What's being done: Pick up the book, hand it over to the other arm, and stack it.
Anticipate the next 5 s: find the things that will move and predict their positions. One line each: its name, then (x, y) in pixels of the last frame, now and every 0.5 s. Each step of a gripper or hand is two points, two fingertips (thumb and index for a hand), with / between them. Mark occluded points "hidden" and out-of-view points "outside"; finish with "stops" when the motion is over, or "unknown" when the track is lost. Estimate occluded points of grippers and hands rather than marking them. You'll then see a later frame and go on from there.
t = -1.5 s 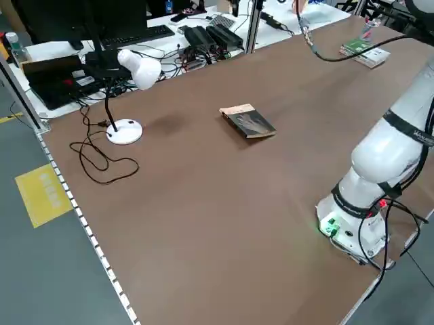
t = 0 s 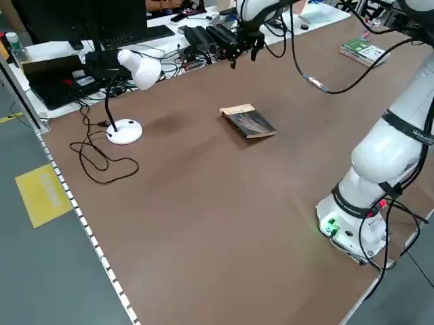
black robot gripper: (233, 68)/(254, 60) (227, 82)/(248, 72) (221, 95)/(242, 85) (221, 105)/(241, 94) (220, 114)/(240, 102) (219, 121)/(239, 107) (219, 123)/(238, 107) (220, 124)/(237, 107) (222, 124)/(237, 107) stops

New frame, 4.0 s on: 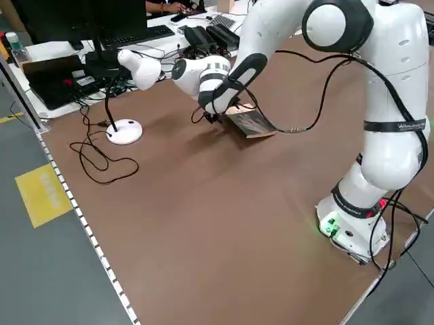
black robot gripper: (222, 124)/(237, 107) (224, 124)/(237, 107) (226, 125)/(237, 108) (228, 125)/(237, 108) (230, 125)/(238, 108) (231, 125)/(238, 108) (232, 125)/(239, 109) (233, 125)/(239, 109) (234, 124)/(239, 110) (234, 122)/(239, 112) (235, 120)/(238, 112)

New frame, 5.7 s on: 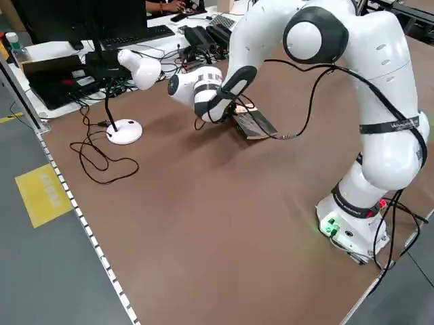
dark paperback book: (252, 123) (253, 121) (255, 119) (257, 113) (259, 107) (267, 91) (277, 69) (289, 50) (306, 40) (323, 31) hidden
black robot gripper: (236, 117)/(237, 114) (236, 115)/(238, 112) (237, 112)/(238, 109) (239, 104)/(241, 101) (242, 97)/(243, 93) (249, 81)/(251, 78) (260, 60)/(261, 57) (272, 42)/(273, 39) (290, 34)/(291, 31) (307, 26)/(309, 23) (321, 26)/(323, 23)
human hand: (182, 4)/(185, 7) (182, 4)/(186, 7) (182, 4)/(186, 7) (182, 4)/(186, 8) (182, 5)/(186, 8) (182, 6)/(186, 9) (181, 7)/(186, 10) (180, 9)/(185, 12) (177, 10)/(182, 12) stops

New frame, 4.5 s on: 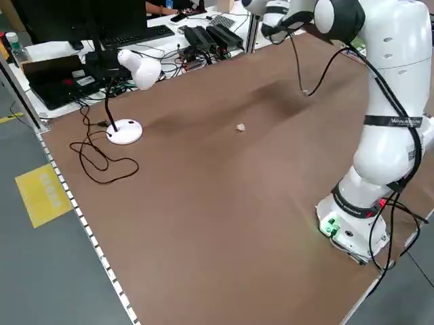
black robot gripper: (307, 26)/(309, 23) (321, 26)/(323, 23) (331, 27)/(332, 24) (334, 29)/(335, 26) (337, 32)/(338, 28) (339, 32)/(340, 29) stops

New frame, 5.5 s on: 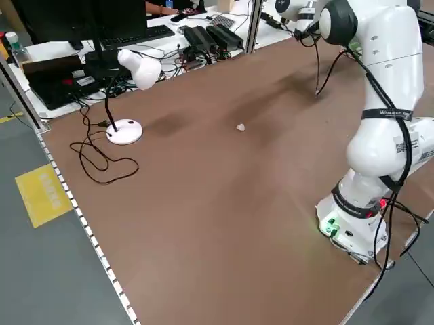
black robot gripper: (341, 34)/(342, 30) (342, 34)/(344, 31) (344, 35)/(345, 32) (345, 35)/(346, 32) (345, 35)/(346, 32) (345, 35)/(346, 32) (347, 36)/(348, 33) (350, 38)/(351, 35) (349, 40)/(352, 32) (349, 42)/(353, 30) (348, 43)/(353, 29)

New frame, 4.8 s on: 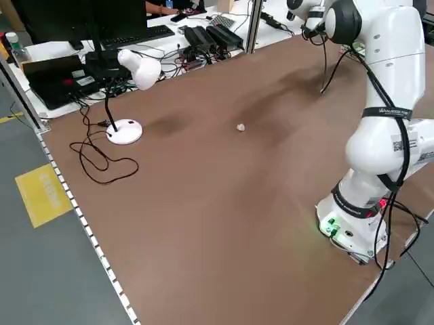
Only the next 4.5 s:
black robot gripper: (349, 43)/(353, 29) (348, 43)/(353, 29) (348, 43)/(353, 28) (346, 42)/(352, 27) (342, 41)/(347, 26) (323, 39)/(331, 24) (305, 37)/(315, 22) (280, 40)/(297, 27) (257, 43)/(280, 33) (244, 42)/(270, 37)
human hand: (174, 10)/(178, 12) (174, 10)/(178, 12) (174, 10)/(178, 12) (174, 10)/(178, 12) (174, 10)/(178, 12) (174, 10)/(178, 12) (174, 10)/(178, 12) (179, 6)/(184, 9) (183, 3)/(188, 6) outside

